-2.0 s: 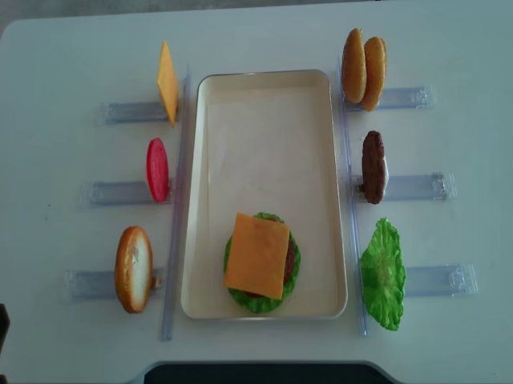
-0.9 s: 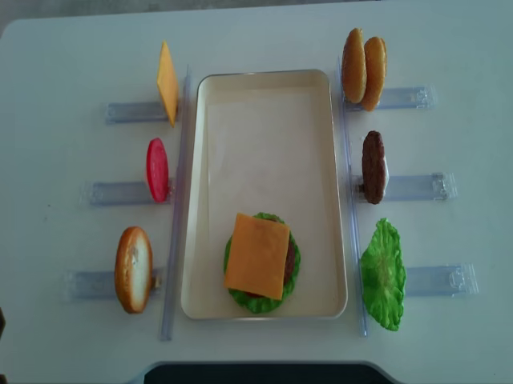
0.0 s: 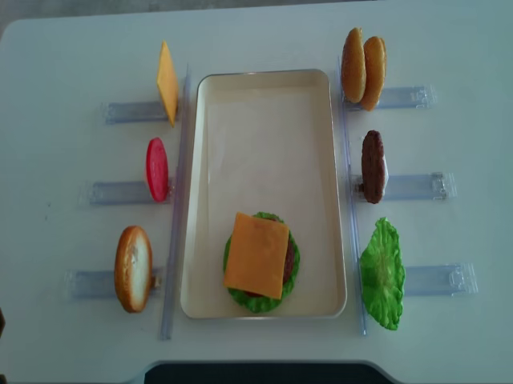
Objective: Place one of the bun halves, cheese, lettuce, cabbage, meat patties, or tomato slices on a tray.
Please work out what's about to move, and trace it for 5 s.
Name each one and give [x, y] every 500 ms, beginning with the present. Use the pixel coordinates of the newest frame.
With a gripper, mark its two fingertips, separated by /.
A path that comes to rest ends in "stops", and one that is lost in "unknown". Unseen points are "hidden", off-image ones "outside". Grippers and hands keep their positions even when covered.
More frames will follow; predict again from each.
sesame top bun half: [354, 66] [354, 66] [354, 66] [354, 66] [354, 66] [354, 66] [354, 66] [354, 66] [354, 63] [359, 45] [374, 49]
black robot gripper: outside [353, 30]/[390, 23] [335, 32]/[370, 26] [339, 38]/[373, 34] [337, 54]/[370, 50] [335, 64]/[368, 59] [336, 66]/[368, 61] [340, 69]/[368, 64] [345, 67]/[369, 63] [350, 48]/[373, 43] [365, 48]/[390, 44]

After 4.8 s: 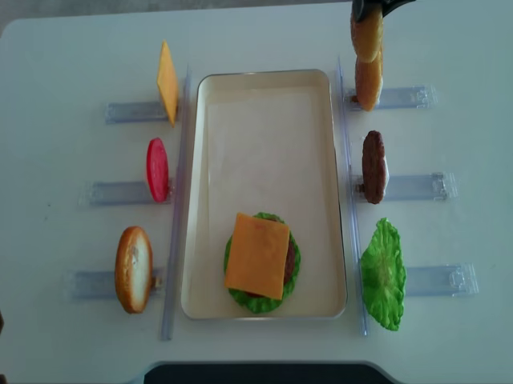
sesame top bun half: [366, 22] [388, 105] [324, 182] [261, 259] [233, 278] [244, 246] [251, 242] [255, 244] [256, 249] [256, 251] [263, 251]
black robot gripper: [357, 21]/[381, 17] [380, 105]/[404, 101] [320, 183]/[337, 183] [260, 262]/[269, 265] [235, 279]/[240, 284] [248, 242]/[252, 248] [256, 240]/[259, 246] [258, 243]/[261, 249] [259, 249]/[263, 254] [259, 249]/[264, 255] [277, 235]/[281, 240]

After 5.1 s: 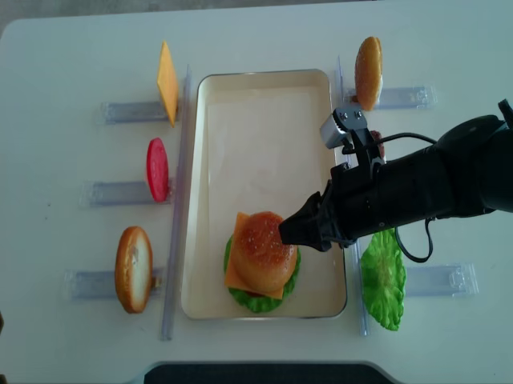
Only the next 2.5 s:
black robot gripper: [280, 232]/[285, 238] [351, 197]/[359, 221] outside outside outside outside

